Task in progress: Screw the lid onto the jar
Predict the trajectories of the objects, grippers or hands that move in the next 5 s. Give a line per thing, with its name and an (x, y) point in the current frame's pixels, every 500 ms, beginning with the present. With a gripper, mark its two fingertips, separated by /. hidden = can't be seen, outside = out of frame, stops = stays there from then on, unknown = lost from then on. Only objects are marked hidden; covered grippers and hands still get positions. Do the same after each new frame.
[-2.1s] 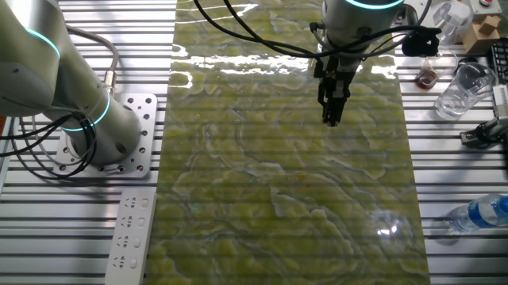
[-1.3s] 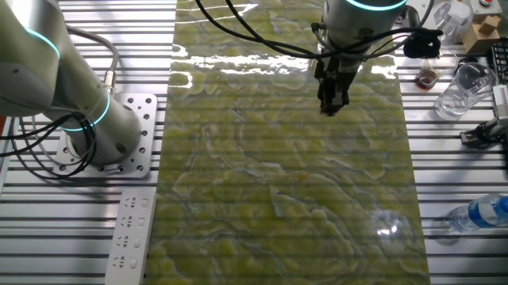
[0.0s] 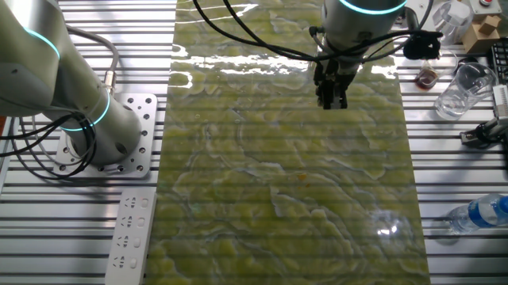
black robot gripper: (326, 108)/(343, 108) (323, 107)/(341, 105) (328, 96)/(345, 94) (333, 83)/(350, 80) (337, 68)/(356, 63) (340, 62)/(359, 57) (339, 62)/(362, 55) (337, 61)/(364, 52) (339, 65)/(362, 59) (342, 66)/(355, 64) (347, 60)/(361, 57)

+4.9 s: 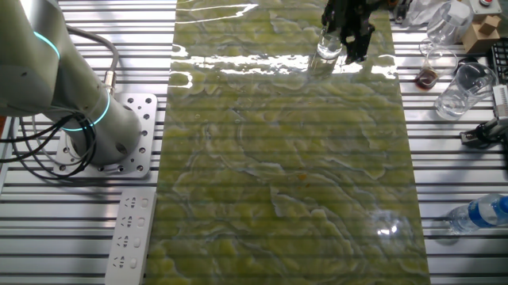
black robot gripper: (347, 63)/(362, 59) (348, 45)/(359, 47) (338, 36)/(349, 36) (331, 27)/(343, 26) (330, 22)/(342, 21) (332, 17)/(343, 17) (331, 11)/(343, 11) stops

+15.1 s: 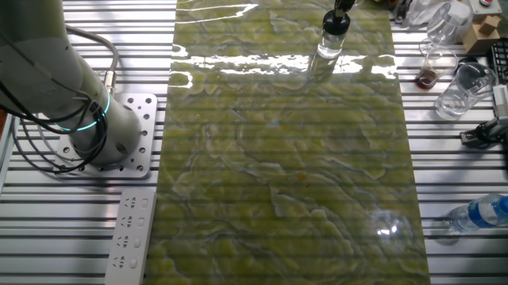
black robot gripper: (335, 14)/(344, 16) (335, 15)/(344, 17) (335, 15)/(344, 16) (335, 15)/(343, 16) (335, 15)/(343, 16) (334, 15)/(343, 16) (335, 14)/(344, 17) (335, 14)/(345, 18) (332, 9)/(348, 18) (327, 5)/(351, 15) (325, 8)/(351, 14)

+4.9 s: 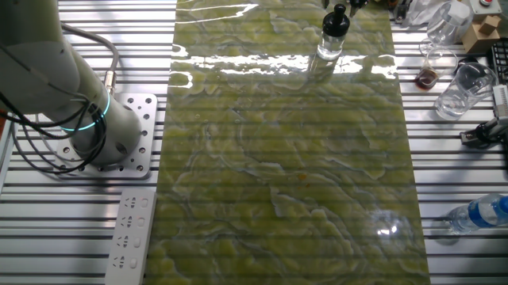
black robot gripper: (325, 7)/(352, 15) (326, 10)/(351, 11) (328, 13)/(349, 8) (333, 14)/(345, 9) (333, 14)/(347, 9) (331, 13)/(348, 10) (331, 11)/(348, 11) (331, 10)/(347, 12) (332, 11)/(345, 13) (333, 11)/(343, 15) (334, 12)/(341, 17)

